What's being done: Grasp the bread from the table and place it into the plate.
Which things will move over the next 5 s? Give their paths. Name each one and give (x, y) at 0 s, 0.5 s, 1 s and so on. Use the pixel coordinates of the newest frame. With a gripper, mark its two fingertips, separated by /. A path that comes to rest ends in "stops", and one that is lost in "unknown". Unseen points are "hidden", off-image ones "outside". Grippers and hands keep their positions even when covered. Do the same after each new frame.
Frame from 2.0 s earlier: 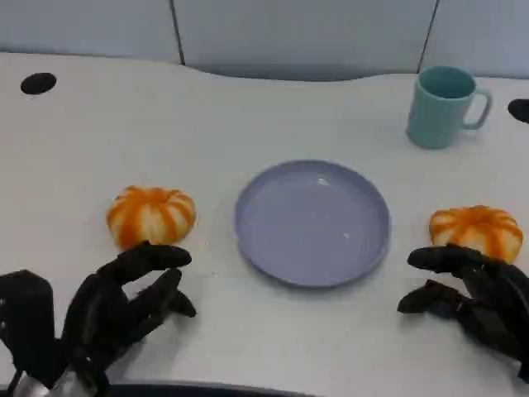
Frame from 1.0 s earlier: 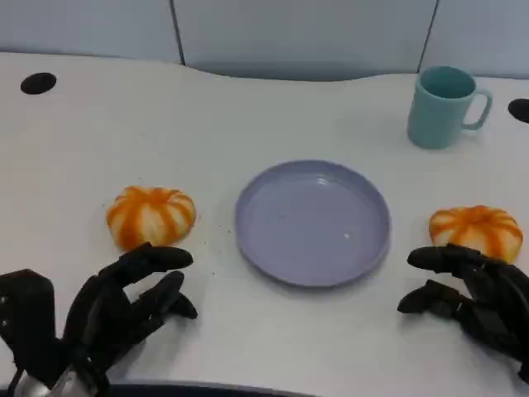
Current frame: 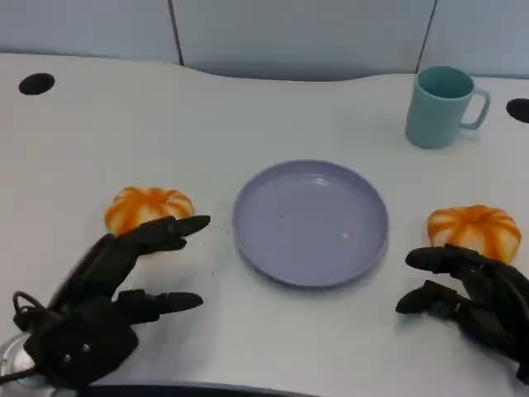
left gripper: (201, 301)/(207, 219) (182, 283)/(197, 188) (169, 267)/(187, 163) (161, 251)/(178, 150) (152, 239)/(170, 153) (148, 243)/(166, 167) (147, 248)/(163, 181) (148, 252)/(167, 191) (149, 252)/(171, 195) (150, 252)/(173, 198) (150, 251)/(172, 201)

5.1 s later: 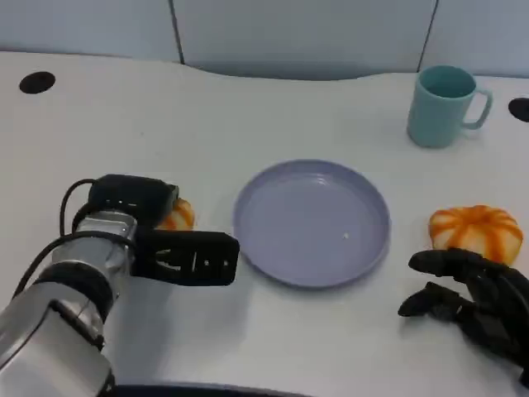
orange striped bread roll: (150, 221) (150, 223) (150, 222) (153, 215) (157, 191) (171, 165) (218, 150) (270, 159) (299, 178) (318, 197) (321, 203)
left gripper: (150, 251)/(172, 202) (149, 251)/(171, 204) (149, 249)/(169, 203) (151, 242)/(172, 197) (151, 220)/(172, 176) (160, 196)/(183, 153) (202, 182)/(230, 138) (250, 190)/(283, 147) (277, 208)/(313, 167) (295, 226)/(333, 186) (297, 231)/(337, 192)
right gripper: (400, 312)/(411, 263) (402, 314)/(412, 265) (401, 313)/(412, 264) (400, 313)/(412, 264) (399, 312)/(411, 263) (398, 312)/(410, 264) (396, 313)/(407, 263) (393, 312)/(404, 263) (392, 310)/(403, 261) stops

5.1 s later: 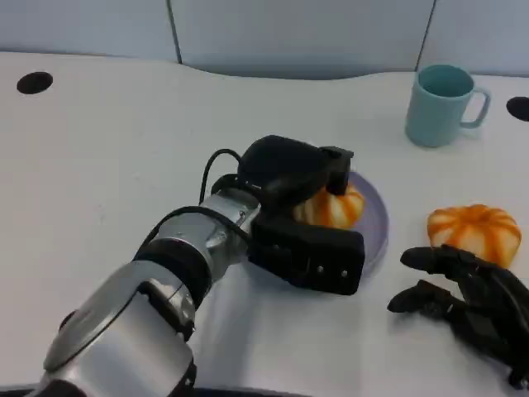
orange striped bread roll: (321, 203) (318, 212) (315, 221) stops
left gripper: (297, 232)/(337, 193) (290, 236)/(331, 182) (283, 240)/(325, 172) (282, 228)/(316, 151) (286, 204)/(304, 122) (290, 181)/(293, 93) (264, 170)/(262, 101) (239, 160)/(232, 109) (229, 182)/(219, 131) (211, 227)/(197, 175) (194, 281)/(177, 227)

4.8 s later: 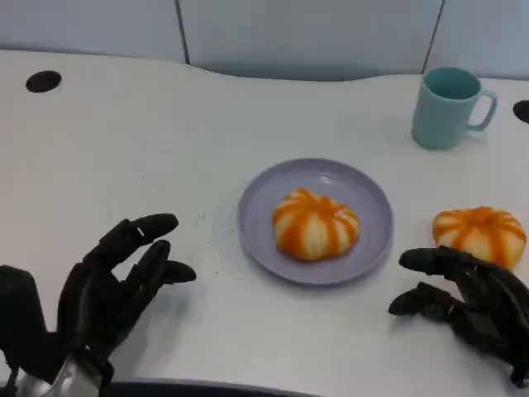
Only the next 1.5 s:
left gripper: (194, 275)/(176, 221) (194, 290)/(179, 236) (198, 306)/(187, 251) (196, 318)/(186, 261)

